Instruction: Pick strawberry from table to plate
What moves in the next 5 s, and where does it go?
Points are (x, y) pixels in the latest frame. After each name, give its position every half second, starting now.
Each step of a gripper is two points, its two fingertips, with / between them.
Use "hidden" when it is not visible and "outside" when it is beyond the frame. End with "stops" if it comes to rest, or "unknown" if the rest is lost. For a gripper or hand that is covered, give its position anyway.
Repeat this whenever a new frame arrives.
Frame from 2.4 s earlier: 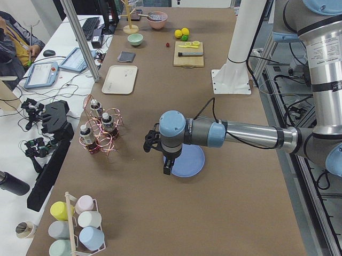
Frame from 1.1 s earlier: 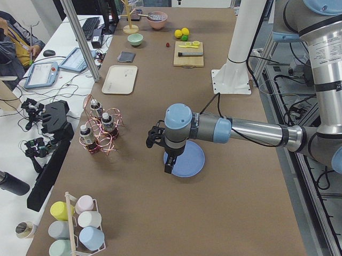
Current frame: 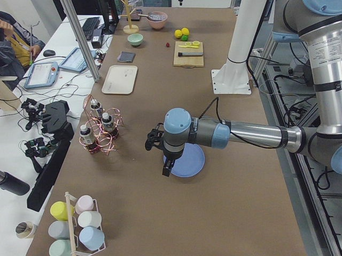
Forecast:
blue plate: (184, 158) (184, 158) (184, 158) (184, 158) (184, 158) (184, 158) (184, 158) (184, 158) (178, 140) (170, 121) (166, 101)
robot's left gripper: (168, 173)/(175, 156) (168, 174)/(175, 156) (168, 172)/(174, 155) (170, 177)/(176, 159) (171, 182)/(176, 164) (171, 184)/(175, 168) (172, 183)/(175, 169) (175, 179)/(178, 169) (177, 171)/(177, 171) (169, 146)/(169, 146) (162, 116)/(162, 115)
robot's right gripper: (182, 4)/(180, 0) (182, 5)/(181, 1) (182, 5)/(180, 1) (180, 5)/(179, 1) (177, 7)/(175, 3) (176, 9)/(174, 4) (175, 9)/(174, 5) (175, 9)/(174, 5) (175, 10)/(173, 6) (174, 12)/(172, 7) (168, 17)/(166, 12)

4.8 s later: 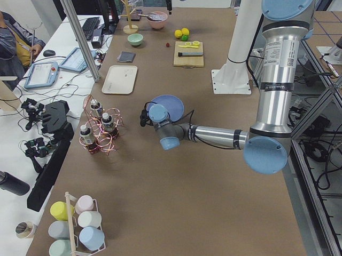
blue plate: (166, 109) (168, 88) (170, 78) (174, 77) stops
red strawberry: (168, 45) (168, 45) (168, 45) (168, 45) (168, 45) (168, 45) (168, 45) (167, 45) (170, 55) (174, 66) (177, 73)
robot's left gripper: (163, 126)/(163, 125) (164, 100)/(164, 100) (173, 90)/(173, 89) (176, 88)/(176, 87) (176, 87)/(176, 82) (176, 89)/(175, 78) (176, 89)/(175, 78) (174, 88)/(173, 77) (163, 95)/(163, 83) (154, 109)/(155, 96) (156, 112)/(157, 99)
robot's right gripper: (171, 14)/(169, 9) (165, 21)/(164, 16) (164, 24)/(163, 19) (165, 26)/(164, 22) (166, 32)/(165, 28) (167, 43)/(165, 38) (168, 46)/(167, 42) (168, 46)/(168, 44) (167, 53)/(167, 51) (178, 74)/(179, 72) (178, 79)/(179, 77)

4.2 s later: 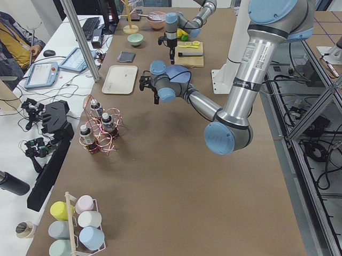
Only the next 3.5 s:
red strawberry: (173, 62) (175, 69) (178, 77) stops
robot's left gripper: (157, 103)/(158, 91) (154, 110)/(156, 98) (156, 112)/(157, 99) (150, 112)/(152, 98) (136, 125)/(141, 110) (133, 148)/(140, 131) (139, 161)/(145, 143) (140, 164)/(146, 147)
robot's right gripper: (172, 63)/(173, 62) (179, 79)/(180, 77) (177, 78)/(178, 76) (172, 65)/(175, 59) (160, 34)/(161, 29) (161, 11)/(160, 7) (169, 2)/outside (170, 0)/outside

